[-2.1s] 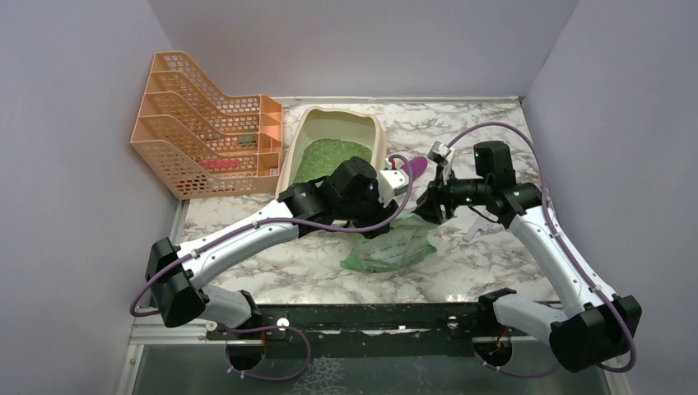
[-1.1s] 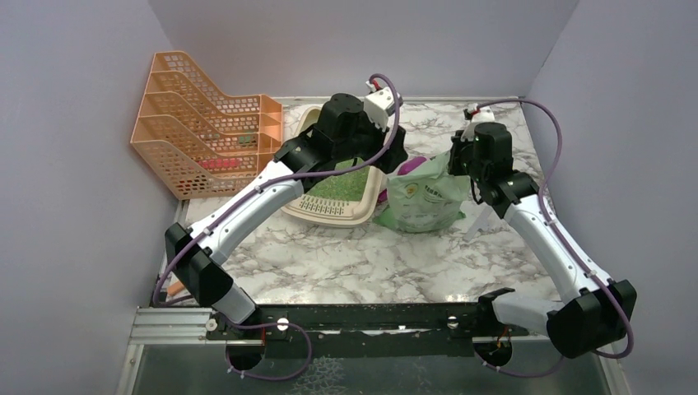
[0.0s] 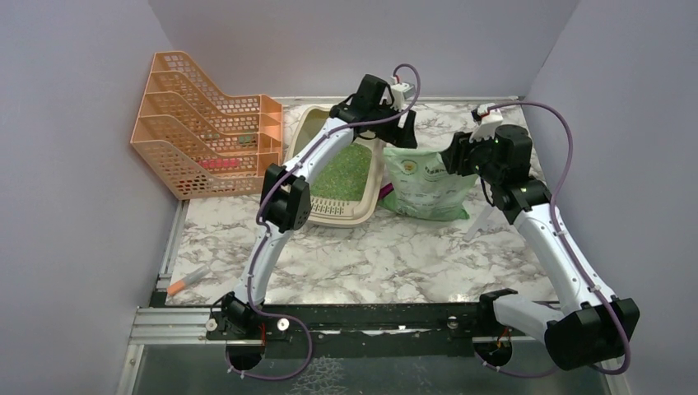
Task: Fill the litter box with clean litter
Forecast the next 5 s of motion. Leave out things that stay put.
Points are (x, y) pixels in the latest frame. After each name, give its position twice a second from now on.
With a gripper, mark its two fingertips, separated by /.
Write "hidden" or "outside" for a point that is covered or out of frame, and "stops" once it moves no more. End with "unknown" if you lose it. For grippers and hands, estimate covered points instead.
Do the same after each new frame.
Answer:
magenta plastic scoop: (406, 175) (406, 175) (406, 175) (406, 175) (406, 175) hidden (411, 101) (368, 90) (375, 95) (388, 98) (394, 100)
robot's left gripper: (397, 136)/(413, 144) (401, 165)/(416, 176) (402, 168)/(417, 182) (396, 180)/(410, 194) (402, 185)/(405, 188) (407, 162)/(410, 165) (399, 109)/(403, 112) (365, 101)/(369, 102) (379, 106)/(381, 107) (392, 111)/(393, 112) (394, 112)/(394, 114)
robot's right gripper: (440, 153)/(454, 150) (442, 149)/(460, 145) (455, 143)/(477, 139) (467, 138)/(491, 136) (481, 135)/(507, 136) (488, 136)/(514, 139) (480, 139)/(504, 142) (421, 151)/(435, 147) (391, 158)/(397, 148) (376, 156)/(378, 145) (374, 148)/(374, 145)

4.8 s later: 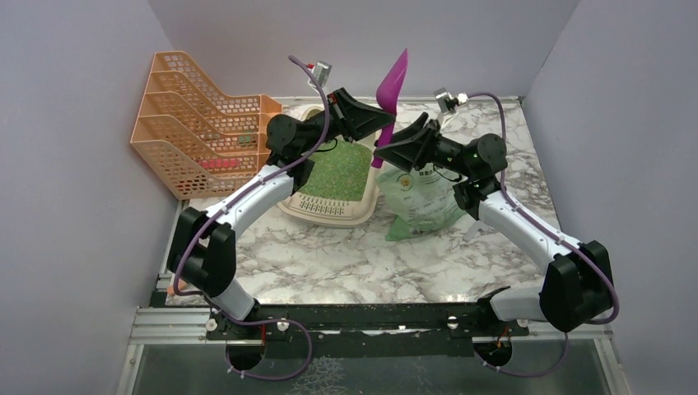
magenta plastic scoop: (389, 99) (401, 100) (415, 110) (414, 121) (413, 132) (412, 143) (403, 137) (393, 130) (391, 125) (386, 121) (390, 126)
robot's left gripper: (393, 111)/(393, 112) (385, 112)/(390, 118) (343, 104)/(369, 113) (350, 97)/(376, 112) (387, 124)/(405, 137) (392, 126)/(397, 129) (385, 132)/(386, 132) (361, 121)/(362, 121) (364, 112)/(365, 112) (351, 110)/(351, 109) (364, 116)/(365, 116)
robot's right gripper: (374, 150)/(375, 142) (383, 145)/(385, 142) (419, 151)/(425, 146) (436, 162)/(441, 154) (438, 164)/(442, 156) (438, 168)/(442, 161) (436, 157)/(454, 141) (440, 124)/(468, 123) (444, 123)/(468, 122) (454, 119)/(462, 126) (442, 130)/(442, 131)

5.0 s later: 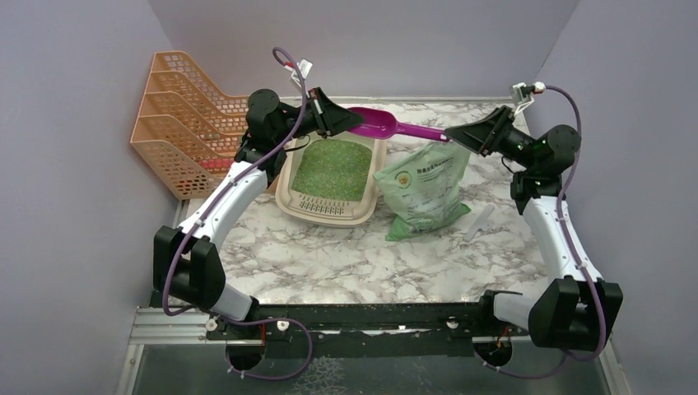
magenta plastic scoop: (389, 125) (394, 128) (396, 129) (398, 128) (404, 110) (461, 101) (496, 115) (511, 125) (503, 141) (493, 158) (493, 159)
robot's left gripper: (363, 115)/(363, 115) (372, 117)/(372, 117) (373, 116)/(373, 116) (375, 116)/(375, 116) (372, 115)/(379, 117) (367, 127)/(384, 135) (396, 165)/(409, 180) (412, 177)/(412, 177) (409, 158)/(409, 159) stops
robot's right gripper: (445, 129)/(445, 129) (433, 133)/(431, 132) (433, 133)/(431, 133) (430, 134)/(428, 134) (430, 127)/(430, 127) (483, 94)/(490, 96) (505, 126)/(514, 128) (517, 127)/(527, 130) (527, 129)/(537, 133) (503, 158)/(512, 162) (496, 166)/(504, 169)

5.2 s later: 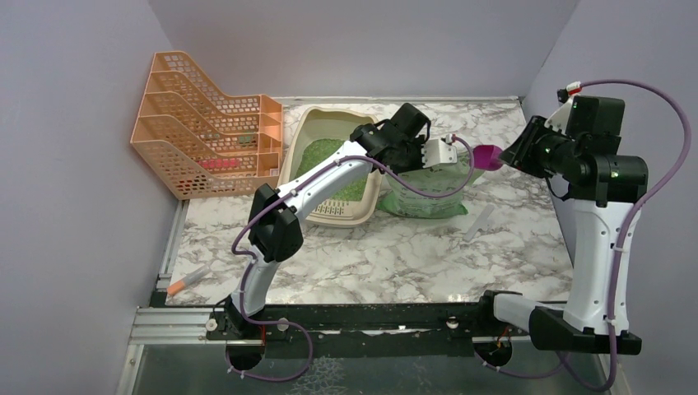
green litter bag: (428, 188) (426, 186) (426, 184) (426, 182) (426, 182) (425, 198) (426, 204) (426, 203) (425, 199) stops
magenta plastic scoop: (494, 157) (482, 161) (477, 158) (474, 152) (473, 152) (477, 183) (461, 191) (449, 185) hidden (451, 188) (446, 184)
robot's left gripper: (408, 163)/(408, 163) (408, 162)/(408, 165) (415, 138)/(418, 162) (412, 126)/(418, 154) (419, 154)/(419, 154) (420, 191)/(420, 191) (421, 197)/(421, 197) (418, 182)/(421, 195) (399, 187)/(399, 188) stops
robot's right gripper: (502, 156)/(511, 160) (490, 165)/(498, 168) (480, 153)/(488, 156) (479, 149)/(487, 152) (479, 146)/(487, 148) (488, 187)/(496, 190) (473, 190)/(481, 193) (469, 186)/(477, 187) (454, 187)/(463, 188) (461, 178)/(470, 179) (452, 173)/(461, 174)

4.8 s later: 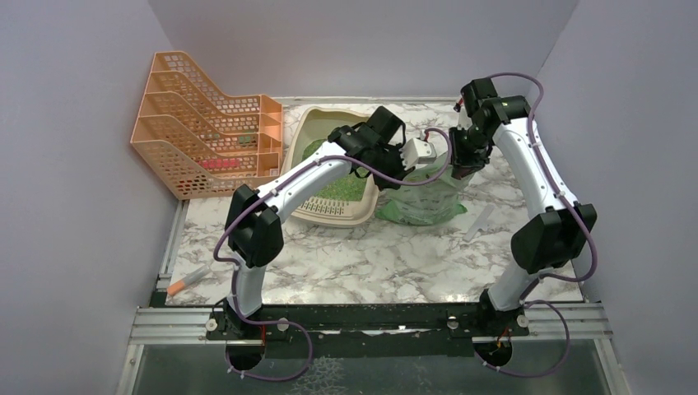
robot's right gripper: (452, 175)/(460, 175) (453, 179)/(462, 180) (452, 181)/(465, 184) (455, 181)/(463, 183) (454, 182)/(465, 185) (461, 174)/(469, 176) (458, 161)/(466, 163) (455, 164)/(462, 166) (452, 162)/(460, 163) (467, 156)/(476, 157) (453, 161)/(461, 161)

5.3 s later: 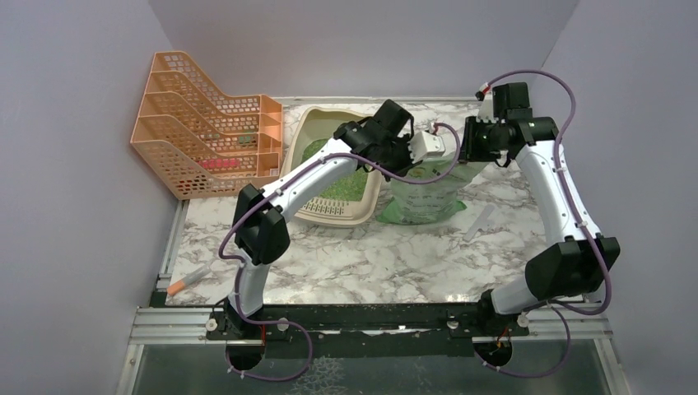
robot's left gripper: (405, 173)/(405, 173) (409, 172)/(409, 172) (406, 177)/(406, 177) (407, 169)/(407, 169) (415, 184)/(415, 185) (413, 184)/(413, 184) (410, 182)/(410, 182) (409, 181)/(409, 181) (404, 175)/(404, 177) (404, 158)/(408, 171) (408, 169)/(409, 170)
robot's right gripper: (460, 158)/(468, 159) (464, 168)/(472, 169) (452, 165)/(459, 166) (454, 164)/(461, 165) (468, 183)/(475, 185) (459, 180)/(466, 182) (451, 175)/(457, 177) (461, 172)/(463, 175) (481, 177)/(481, 180) (483, 186)/(483, 190) (478, 188)/(476, 193)

